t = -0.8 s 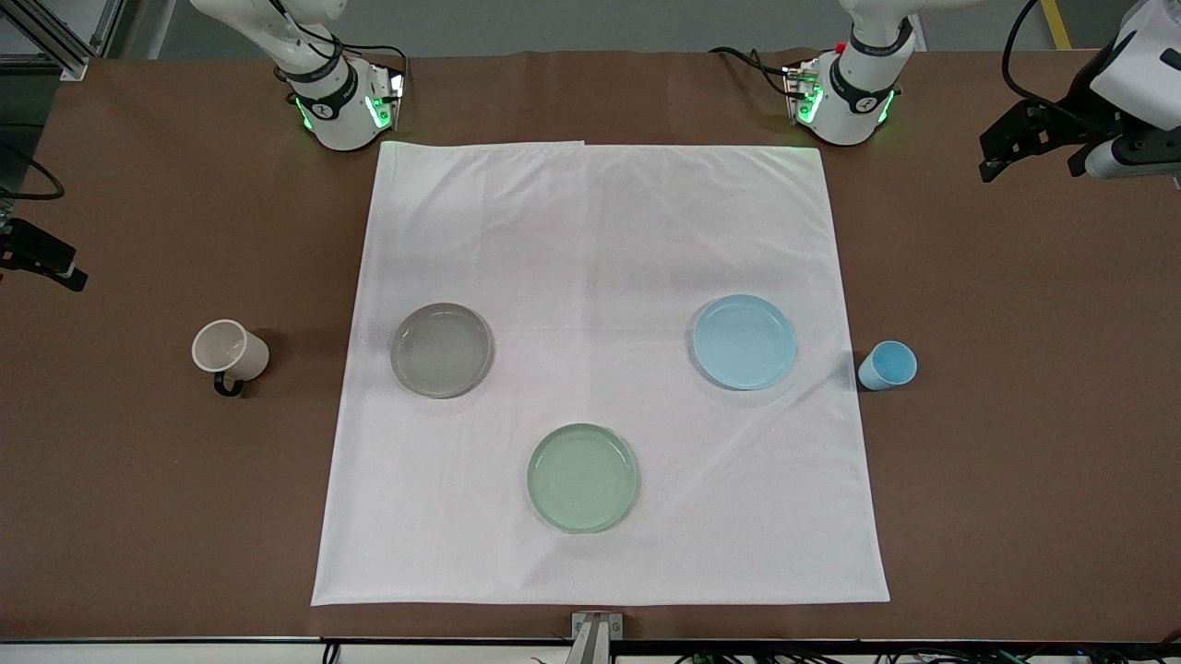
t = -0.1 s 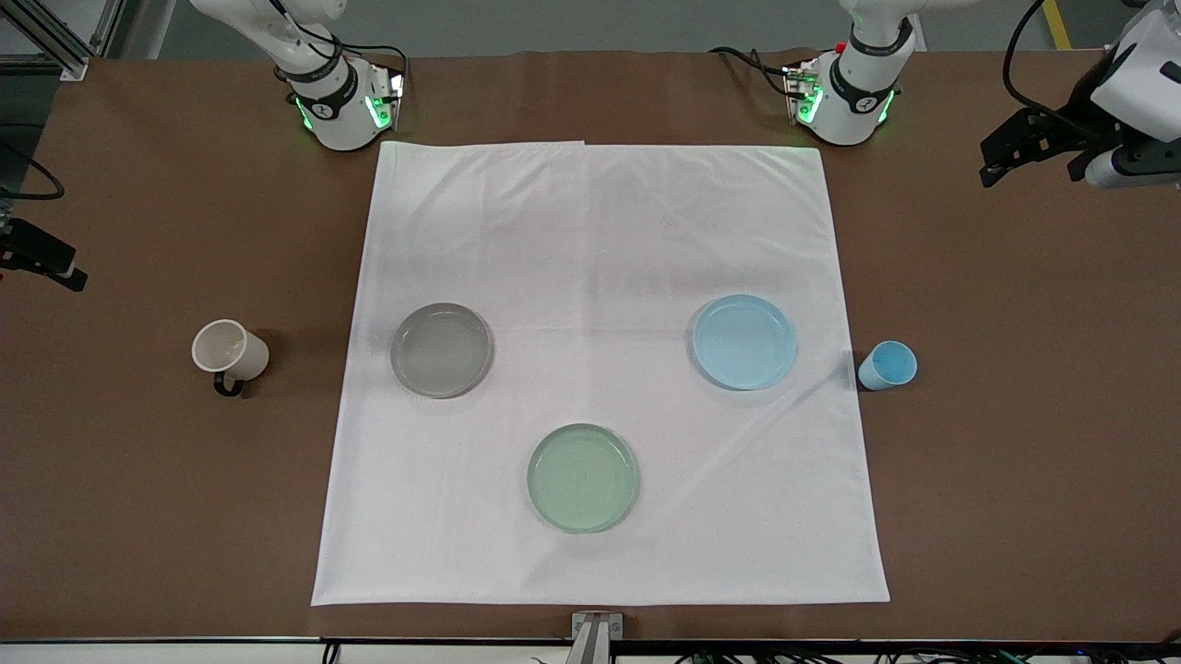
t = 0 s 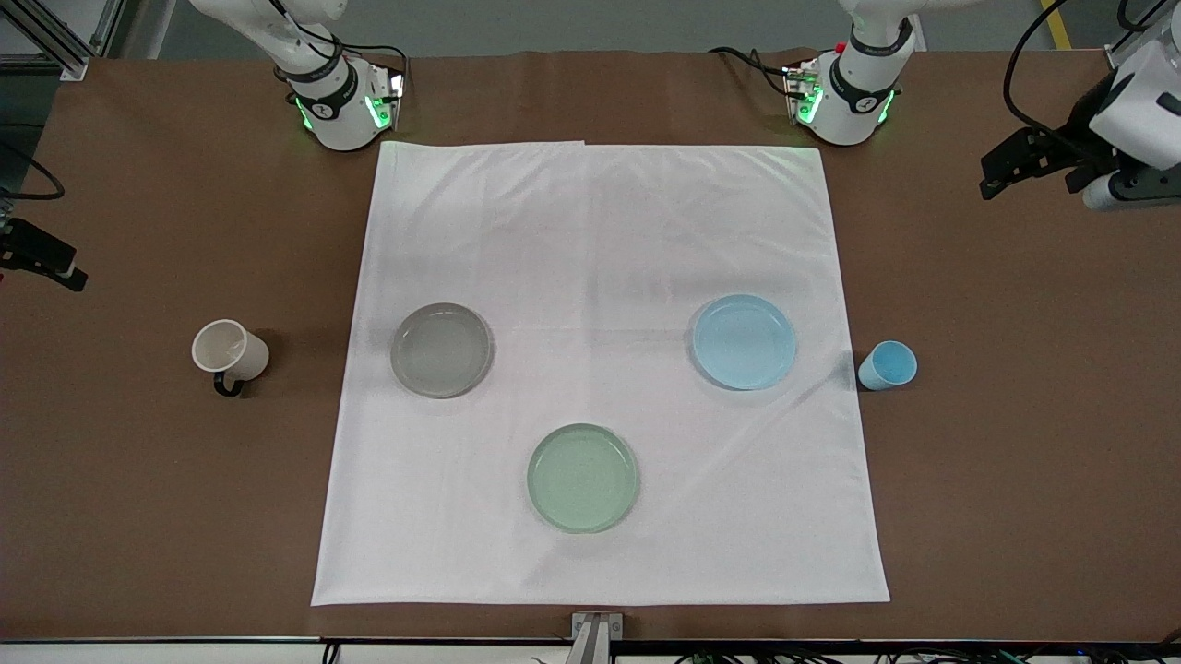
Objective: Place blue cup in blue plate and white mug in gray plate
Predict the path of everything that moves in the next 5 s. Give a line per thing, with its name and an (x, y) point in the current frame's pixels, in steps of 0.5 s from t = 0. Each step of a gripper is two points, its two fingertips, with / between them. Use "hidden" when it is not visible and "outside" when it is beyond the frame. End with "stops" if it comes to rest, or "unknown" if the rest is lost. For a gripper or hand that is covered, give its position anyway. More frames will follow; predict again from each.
blue cup: (888, 365) (888, 365) (888, 365) (888, 365) (886, 363) (871, 352) (758, 321) (740, 334) stops
white mug with black handle: (229, 352) (229, 352) (229, 352) (229, 352) (229, 352) (229, 352) (229, 352) (229, 352) (224, 338) (271, 327) (375, 330)
robot's left gripper: (986, 194)/(1064, 188) (953, 255)/(1022, 249) (909, 332)/(961, 325) (897, 363)/(932, 357) (908, 365)/(909, 365) (891, 350)/(893, 350) (779, 318)/(780, 318) (757, 328)/(758, 327) (794, 358)/(831, 344) (905, 358)/(967, 332) (991, 313)/(1064, 290)
robot's right gripper: (2, 284)/(80, 284) (26, 295)/(102, 294) (95, 359)/(156, 357) (172, 393)/(223, 390) (187, 389)/(235, 385) (205, 385)/(235, 383) (209, 386)/(231, 384) (215, 386)/(226, 385) (214, 380)/(224, 379) (256, 366)/(267, 366) (366, 366)/(377, 367)

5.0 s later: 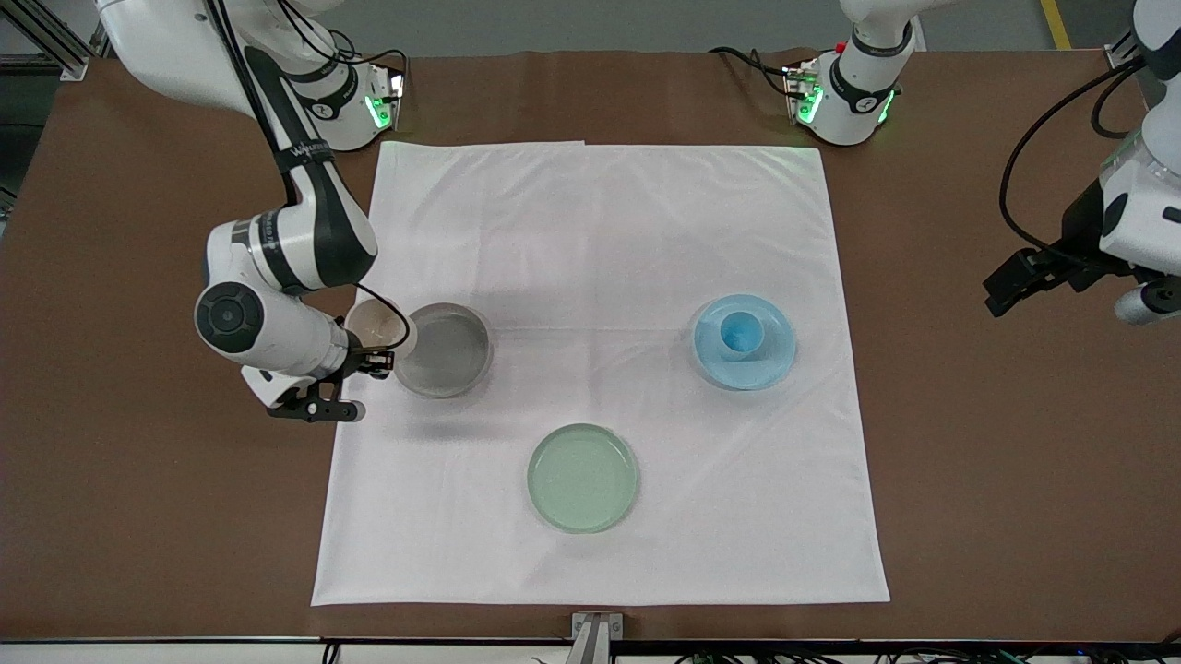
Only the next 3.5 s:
white mug with black handle: (382, 330) (400, 333) (417, 335) (434, 338) stops
robot's left gripper: (995, 309)/(1069, 286) (992, 283)/(1068, 260) (979, 250)/(1060, 230) (1000, 226)/(1081, 218) (978, 193)/(1056, 188) (963, 189)/(1043, 182) stops
robot's right gripper: (370, 368)/(381, 368) (413, 374)/(424, 375) (420, 372)/(430, 372) (395, 359)/(430, 362) (245, 252)/(304, 263) (137, 234)/(196, 238) (55, 249)/(125, 252) (36, 278)/(113, 281)

